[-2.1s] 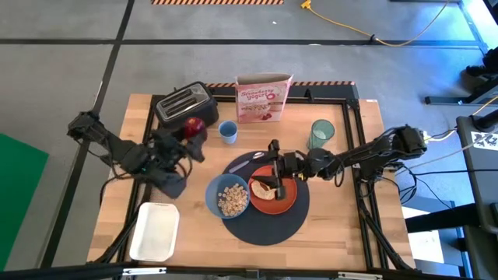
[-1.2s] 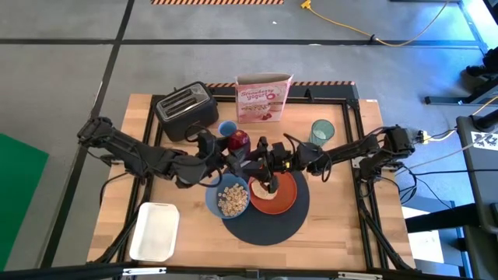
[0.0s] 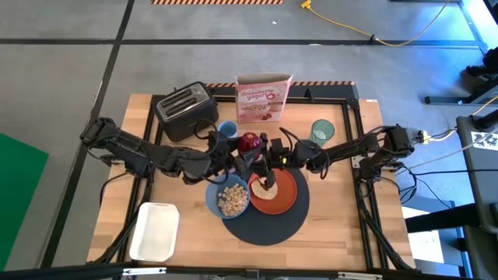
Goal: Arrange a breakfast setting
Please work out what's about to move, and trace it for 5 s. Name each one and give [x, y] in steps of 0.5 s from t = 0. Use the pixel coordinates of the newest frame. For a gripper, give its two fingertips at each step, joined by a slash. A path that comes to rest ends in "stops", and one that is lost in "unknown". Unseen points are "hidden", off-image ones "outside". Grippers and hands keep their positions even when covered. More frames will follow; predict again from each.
red apple: [249, 143] [250, 142] [250, 143] [250, 144] [248, 144] [247, 143] [262, 146] [277, 156] [280, 174] [282, 181] [284, 182]
robot's left gripper: [249, 136]/[259, 146] [249, 136]/[259, 147] [249, 137]/[260, 147] [249, 138]/[260, 150] [250, 139]/[262, 155] [232, 121]/[247, 144] [219, 131]/[231, 152] [211, 127]/[224, 145] [207, 123]/[222, 140] [207, 119]/[222, 135] [206, 116]/[221, 132]
robot's right gripper: [240, 163]/[239, 153] [244, 159]/[243, 154] [246, 161]/[245, 158] [246, 159]/[246, 159] [244, 157]/[244, 157] [245, 149]/[245, 149] [273, 150]/[273, 150] [287, 152]/[287, 152] [286, 162]/[286, 162] [285, 172]/[285, 172] [286, 176]/[285, 176]

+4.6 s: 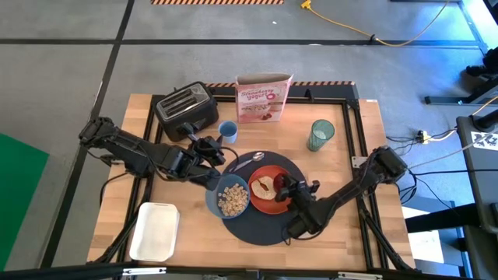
robot's left gripper: [206, 118]/[222, 134] [205, 115]/[221, 131] [205, 113]/[221, 128] [205, 113]/[222, 128] [205, 113]/[222, 128] [207, 114]/[223, 129] [219, 131]/[231, 147] [228, 140]/[237, 158] stops
robot's right gripper: [285, 175]/[285, 175] [286, 175]/[286, 176] [292, 171]/[292, 171] [292, 172]/[292, 173] [292, 172]/[288, 174] [302, 155]/[304, 152] [312, 138]/[317, 134] [285, 173]/[291, 161] [278, 181]/[288, 170] stops

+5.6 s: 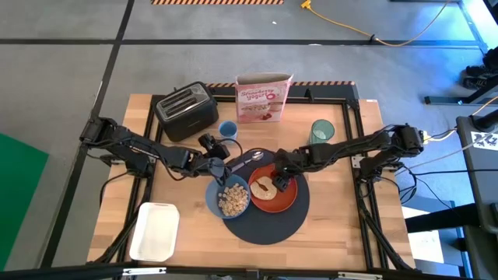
red apple: [282, 180] [270, 169] [271, 173] [283, 178] [286, 181] stops
robot's right gripper: [274, 179]/[281, 170] [266, 173]/[272, 160] [268, 179]/[273, 167] [283, 186]/[288, 173] [284, 188]/[289, 175] [279, 190]/[285, 177] [279, 188]/[286, 176] [278, 191]/[287, 175] [277, 191]/[286, 173] [296, 137]/[314, 127] [288, 129]/[302, 110]

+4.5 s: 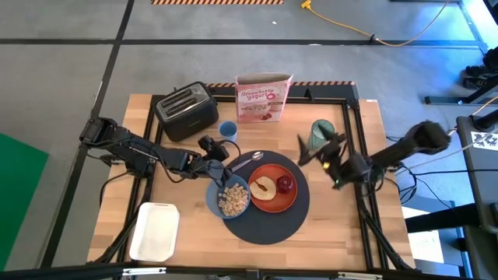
red apple: [285, 184] [285, 184] [285, 184] [285, 184] [285, 184] [285, 184] [285, 186] [285, 188] [286, 194] stops
green drinking glass: [321, 135] [321, 135] [321, 135] [320, 135] [318, 136] [312, 128] [301, 132] [289, 145] [279, 157] stops
orange-red plate: [272, 187] [272, 187] [272, 187] [272, 187] [272, 187] [272, 187] [273, 189] [273, 192] [274, 198] stops
slice of bread: [263, 188] [263, 188] [263, 188] [263, 188] [263, 188] [263, 188] [263, 190] [264, 192] [264, 198] stops
robot's left gripper: [225, 143]/[235, 159] [226, 145]/[235, 162] [226, 145]/[235, 162] [226, 146]/[235, 164] [227, 147]/[236, 163] [249, 161]/[250, 176] [249, 152]/[249, 167] [248, 153]/[249, 168] [248, 154]/[249, 168] [248, 154]/[249, 168] [244, 149]/[246, 164]
robot's right gripper: [296, 137]/[314, 127] [288, 129]/[302, 110] [310, 111]/[326, 100] [318, 128]/[333, 118] [321, 135]/[329, 128] [320, 131]/[320, 130] [300, 127]/[300, 127] [286, 138]/[286, 138] [283, 149]/[283, 149] [281, 148]/[284, 144] [281, 142]/[288, 131]

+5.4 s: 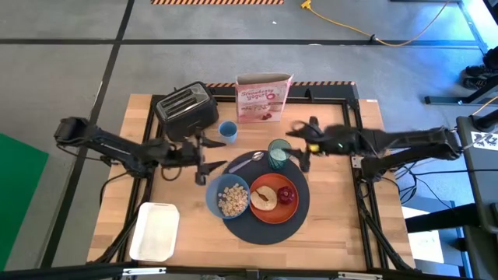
robot's left gripper: [227, 145]/[228, 161] [212, 142]/[212, 144] [202, 145]/[202, 145] [194, 148]/[194, 148] [194, 154]/[194, 154] [196, 158]/[196, 158] [197, 161]/[197, 161] stops
robot's right gripper: [282, 147]/[286, 134] [292, 152]/[292, 151] [312, 150]/[312, 150] [323, 155]/[323, 155] [320, 157]/[320, 157] [316, 159]/[316, 159] [313, 163]/[313, 163] stops

